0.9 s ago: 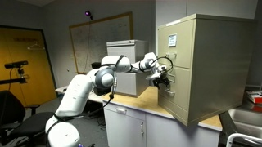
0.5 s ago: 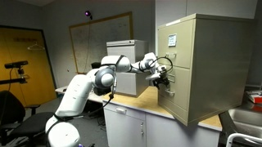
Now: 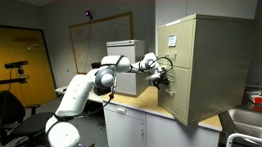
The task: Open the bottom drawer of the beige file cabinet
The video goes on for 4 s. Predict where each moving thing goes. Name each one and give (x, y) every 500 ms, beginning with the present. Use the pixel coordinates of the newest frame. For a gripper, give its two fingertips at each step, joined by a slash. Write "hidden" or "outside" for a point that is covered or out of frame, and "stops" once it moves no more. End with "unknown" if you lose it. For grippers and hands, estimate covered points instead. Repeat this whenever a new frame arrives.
gripper: (168, 89)/(160, 90) (168, 92)/(159, 92) (170, 93)/(162, 91) (171, 92)/(164, 89) (171, 92)/(165, 90) (172, 92)/(166, 93) (174, 93)/(170, 96) (173, 94)/(173, 94) (173, 95)/(173, 95)

